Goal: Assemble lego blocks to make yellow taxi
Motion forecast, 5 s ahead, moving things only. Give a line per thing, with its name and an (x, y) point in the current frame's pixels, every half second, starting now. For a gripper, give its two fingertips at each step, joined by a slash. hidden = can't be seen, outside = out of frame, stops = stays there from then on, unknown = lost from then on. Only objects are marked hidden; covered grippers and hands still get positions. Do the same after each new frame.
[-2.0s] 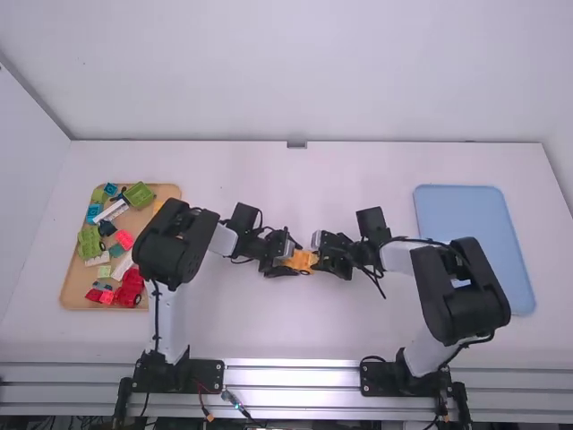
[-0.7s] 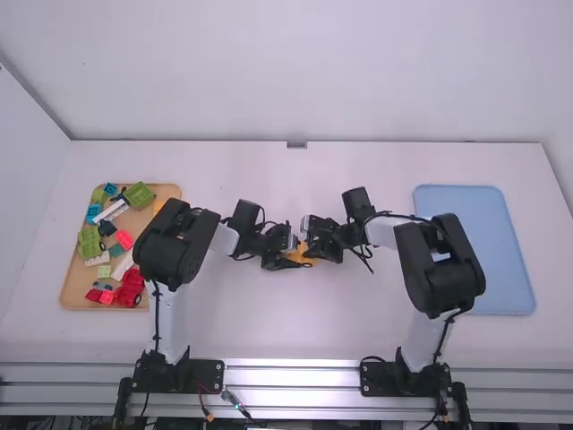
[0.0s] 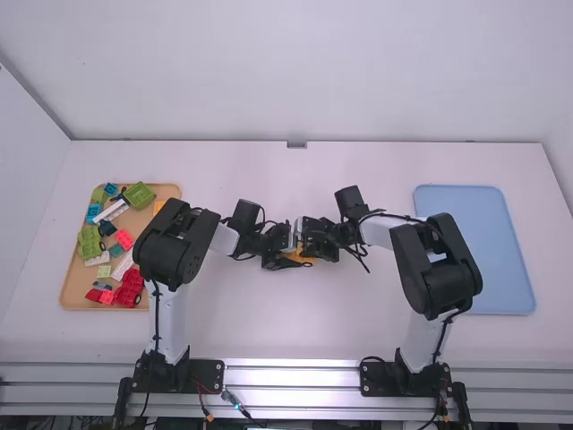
robot's right gripper: (302, 253)/(302, 245) (304, 255)/(304, 246) (302, 254)/(303, 246) (307, 254)/(308, 246) (308, 254)/(309, 246) (308, 253)/(309, 244) (309, 254)/(310, 245) (306, 256)/(307, 248) (306, 256)/(308, 247) (302, 264)/(307, 235) (304, 251)/(307, 233)

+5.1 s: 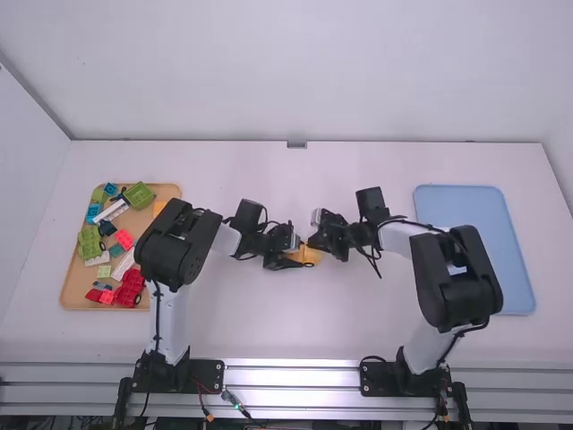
robot's left gripper: (303, 245)/(302, 264) (303, 245)/(302, 264) (303, 245)/(302, 264) (303, 245)/(302, 263) (303, 245)/(302, 263) (303, 245)/(302, 263) (302, 244)/(301, 262) (302, 243)/(301, 263) (298, 239)/(298, 270) (260, 216)/(270, 246) (158, 222)/(190, 211)
robot's right gripper: (307, 245)/(308, 241) (315, 248)/(315, 248) (309, 249)/(309, 249) (307, 252)/(307, 252) (305, 251)/(305, 251) (307, 252)/(307, 252) (306, 250)/(306, 250) (312, 238)/(324, 205) (317, 243)/(331, 211) (316, 242)/(331, 210) (313, 230)/(329, 196)

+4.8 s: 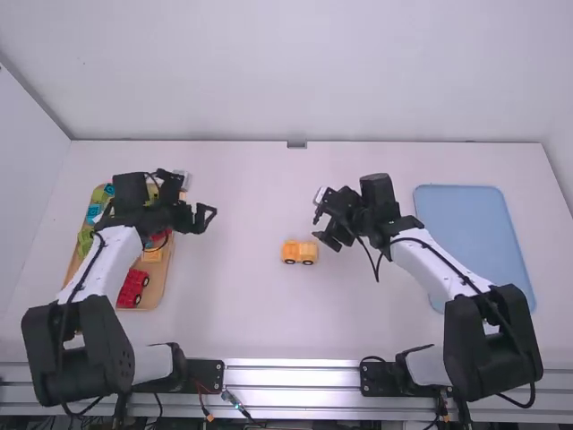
robot's left gripper: (192, 203)/(220, 213) (128, 274)/(154, 244) (123, 263)/(147, 233) (136, 255)/(156, 224) (129, 271)/(147, 239) (140, 274)/(154, 245) (144, 271)/(155, 249) (149, 275)/(159, 252) (153, 270)/(161, 250) (152, 269)/(160, 252) (154, 267)/(159, 255)
robot's right gripper: (314, 233)/(329, 200) (311, 224)/(329, 191) stops

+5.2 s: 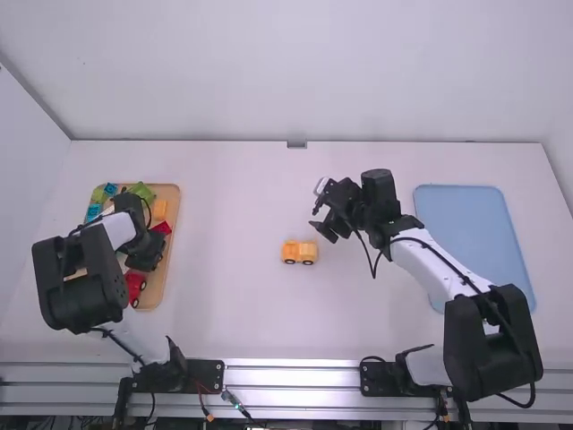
yellow lego brick: (153, 256) (168, 232) (184, 208) (199, 185) (256, 202) (279, 210) (281, 211) (282, 211) (291, 204) (292, 203) (280, 214)
robot's left gripper: (154, 267)/(159, 256) (155, 269)/(159, 260) (144, 245)/(149, 236) (190, 194)/(199, 189) (271, 205)/(276, 211) (284, 210)/(287, 219) (285, 212)/(288, 221) (286, 214)/(289, 223) (278, 200)/(291, 228) (245, 204)/(271, 224) (189, 196)/(222, 207)
robot's right gripper: (311, 222)/(329, 189) (313, 220)/(332, 188) (302, 219)/(321, 187) (295, 205)/(318, 178) (301, 212)/(307, 180) (287, 221)/(282, 201) (282, 218)/(279, 205) (281, 215)/(279, 207) (282, 208)/(281, 201) (294, 202)/(299, 199) (274, 211)/(278, 204)

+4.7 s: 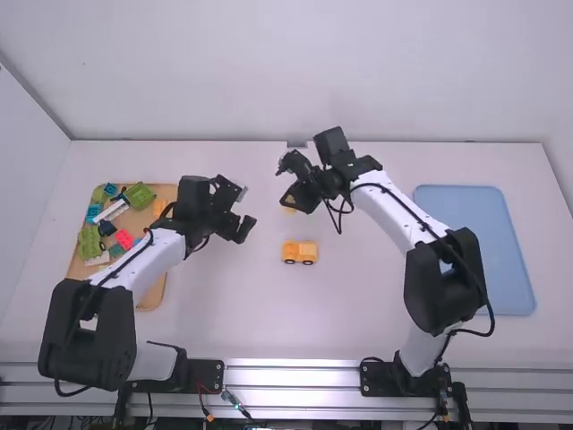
yellow lego brick: (290, 204) (273, 221) (263, 250) (266, 247) (265, 245) (265, 246) (267, 252) (266, 261) stops
robot's left gripper: (228, 204)/(257, 222) (173, 202)/(210, 210) (139, 223)/(179, 220) (143, 225)/(182, 222) (145, 224)/(184, 222) (146, 224)/(184, 222) (146, 224)/(184, 222) (148, 223)/(186, 222) (177, 213)/(210, 227) (212, 210)/(233, 236) (259, 228)/(264, 261)
robot's right gripper: (285, 201)/(290, 195) (269, 223)/(272, 215) (256, 251)/(256, 243) (261, 247)/(262, 238) (255, 246)/(256, 238) (256, 248)/(256, 239) (257, 257)/(259, 237) (256, 264)/(259, 233) (258, 232)/(264, 202) (286, 209)/(300, 179) (309, 225)/(331, 197)

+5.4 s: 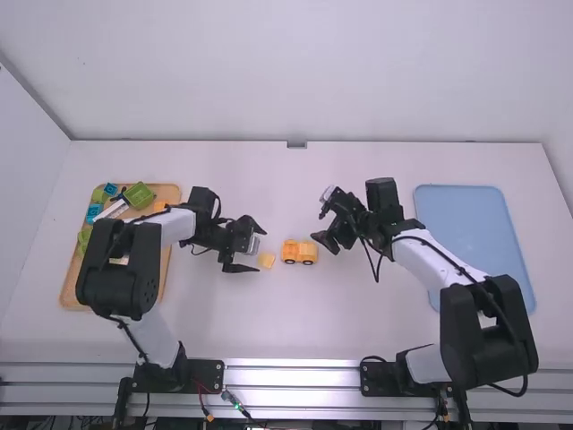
yellow lego brick: (266, 260) (266, 260) (267, 261) (267, 262) (266, 262) (267, 255) (270, 243) (276, 235) (291, 245) (289, 249) (288, 251)
robot's left gripper: (266, 235)/(259, 270) (270, 241)/(263, 275) (272, 247)/(267, 271) (271, 251)/(267, 270) (270, 257)/(268, 270) (270, 257)/(268, 267) (271, 237)/(271, 246) (279, 230)/(278, 240) (293, 239)/(292, 249) (291, 243)/(291, 253) (292, 244)/(292, 254)
robot's right gripper: (312, 234)/(330, 206) (313, 239)/(329, 210) (313, 239)/(329, 210) (313, 239)/(329, 210) (313, 239)/(329, 210) (313, 239)/(329, 210) (310, 254)/(320, 223) (305, 263)/(311, 231) (302, 268)/(306, 237) (296, 266)/(299, 241) (297, 262)/(299, 244)

